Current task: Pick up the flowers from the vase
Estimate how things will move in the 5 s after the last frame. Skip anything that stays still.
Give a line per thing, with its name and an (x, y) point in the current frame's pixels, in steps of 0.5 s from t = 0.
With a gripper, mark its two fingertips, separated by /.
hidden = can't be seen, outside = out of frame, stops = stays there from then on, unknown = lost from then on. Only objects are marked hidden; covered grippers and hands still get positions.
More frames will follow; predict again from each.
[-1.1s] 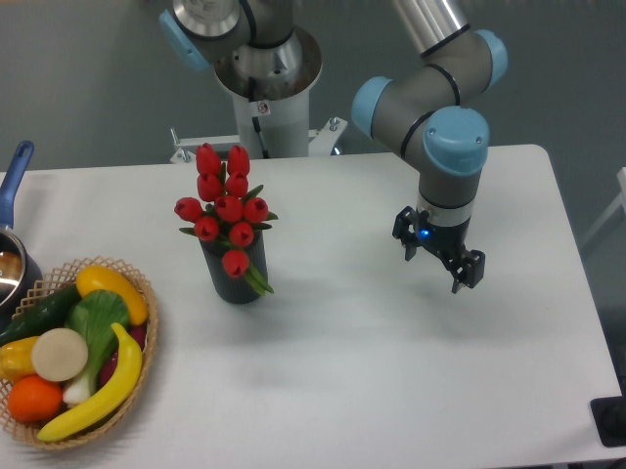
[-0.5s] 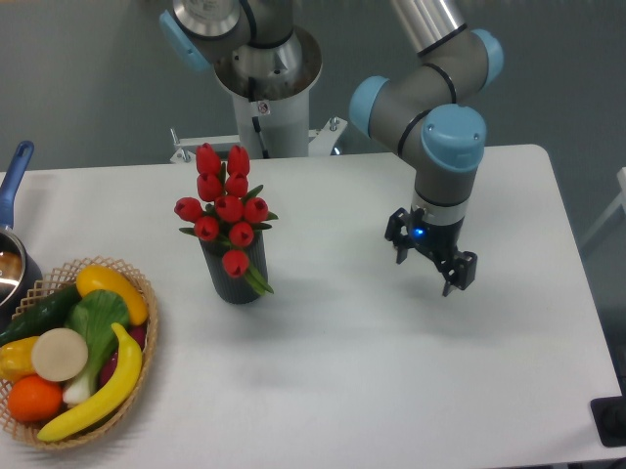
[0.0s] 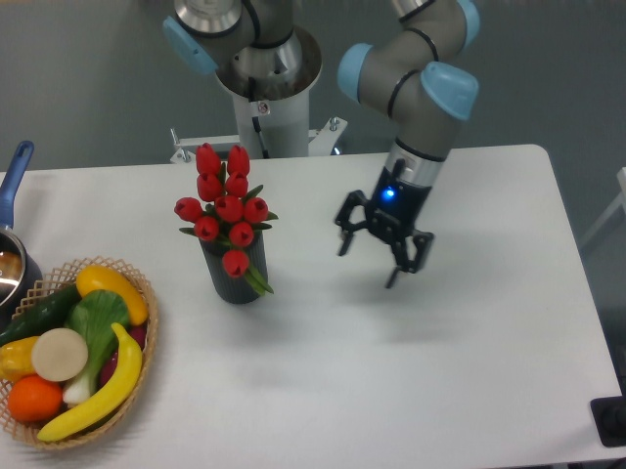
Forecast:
red tulip bouquet: (227, 217) (227, 217) (227, 217) (227, 217) (227, 218) (229, 217) (234, 211) (245, 199) (264, 181) (296, 161) (349, 153)
gripper: (398, 280)/(353, 252) (312, 252)/(268, 219) (275, 212)/(229, 180) (271, 224)/(227, 189) (256, 245)/(216, 206) (227, 245)/(216, 233) (233, 242)/(226, 235) (245, 222)/(235, 213) (251, 211)/(240, 202) (271, 193)/(259, 183) (335, 186)/(321, 177)

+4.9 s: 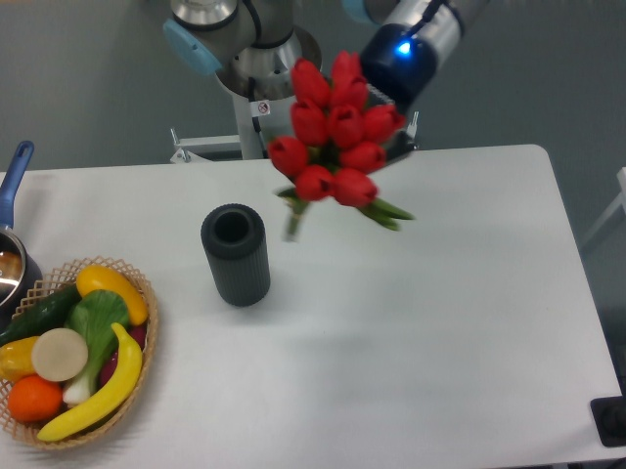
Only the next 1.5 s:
red tulip bouquet: (335, 143) (390, 193) (416, 247) (441, 280)
gripper: (312, 179)/(298, 168) (390, 223)/(378, 219) (427, 259)/(417, 256) (460, 278)/(450, 274)

